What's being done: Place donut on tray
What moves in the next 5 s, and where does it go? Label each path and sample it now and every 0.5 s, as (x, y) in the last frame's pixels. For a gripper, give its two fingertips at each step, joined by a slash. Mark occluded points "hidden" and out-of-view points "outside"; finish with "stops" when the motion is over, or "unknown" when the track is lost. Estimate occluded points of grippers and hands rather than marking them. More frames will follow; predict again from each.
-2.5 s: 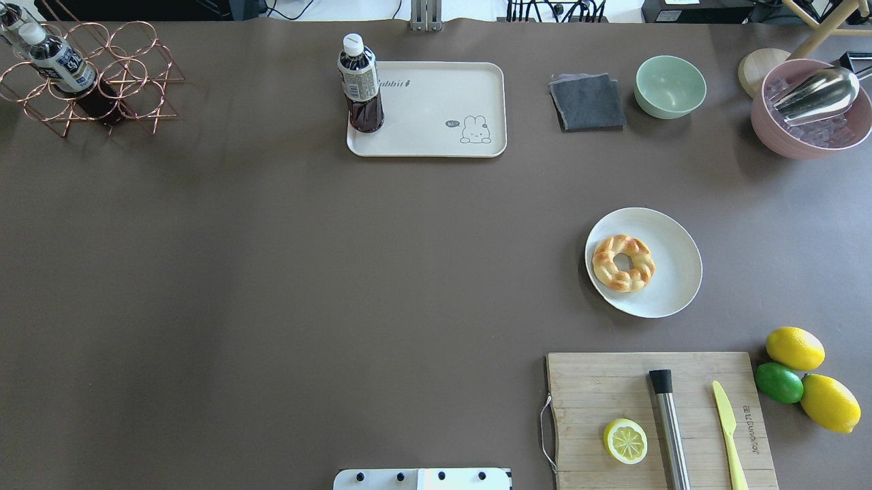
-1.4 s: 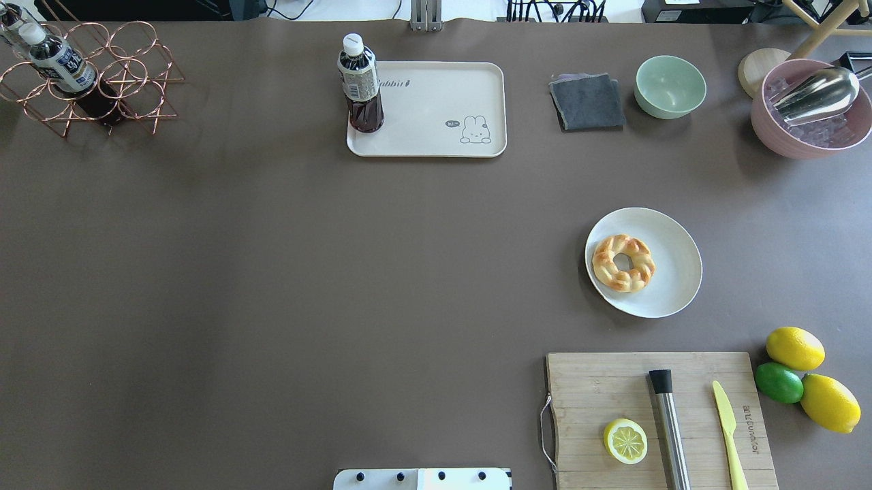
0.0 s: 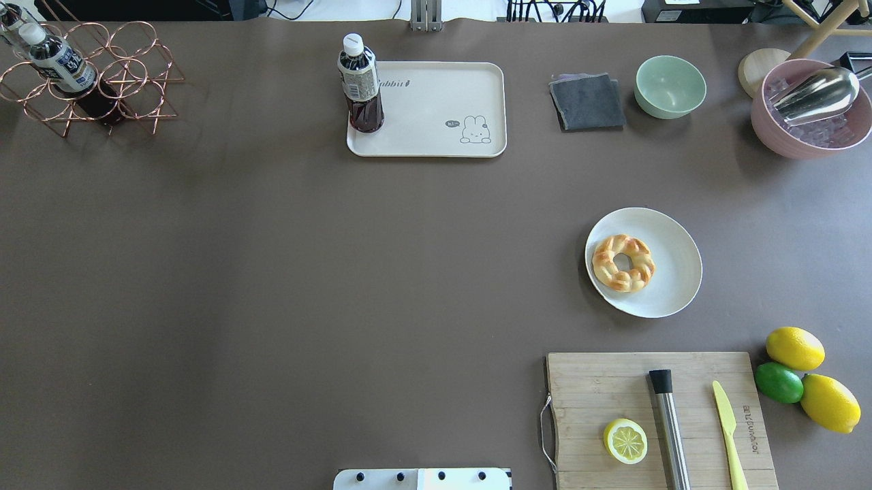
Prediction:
black robot gripper: outside outside outside outside outside outside outside (723, 169)/(770, 182) (682, 211)/(726, 225) (685, 243)/(729, 255) (685, 255)/(719, 264)

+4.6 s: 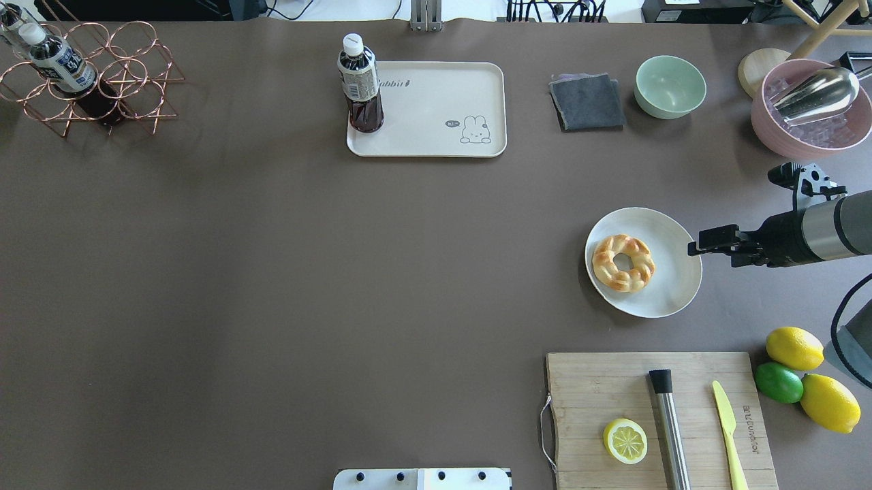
white round plate: (643, 263) (642, 262) (641, 262) (640, 261) (632, 258) (636, 232) (598, 175) (537, 106) (492, 93) (448, 88) (437, 95)
golden braided donut: (624, 263) (623, 263) (622, 263) (620, 262) (611, 260) (614, 233) (577, 175) (519, 106) (476, 93) (434, 88) (424, 96)
black robot gripper: (688, 249)/(732, 261) (684, 256)/(715, 265) (681, 263)/(699, 268) (678, 269)/(684, 270) (681, 264)/(686, 266) (687, 241)/(692, 244) (646, 191)/(651, 194) (582, 126)/(588, 129) (536, 113)/(540, 115) (491, 106)/(495, 109) (477, 103)/(484, 109)

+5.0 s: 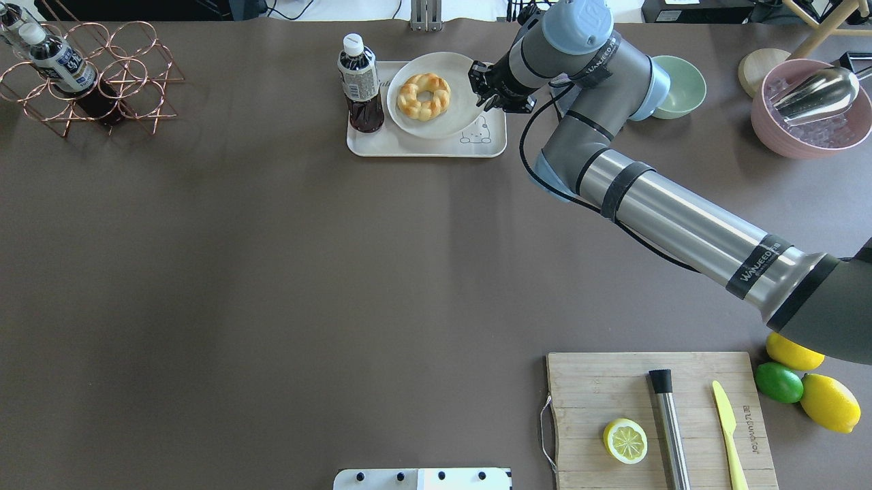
black robot gripper: (477, 103)/(484, 109) (473, 85)/(508, 109) (514, 66)/(556, 91) (616, 70)/(663, 85) (755, 112)/(809, 113) outside outside outside outside outside outside

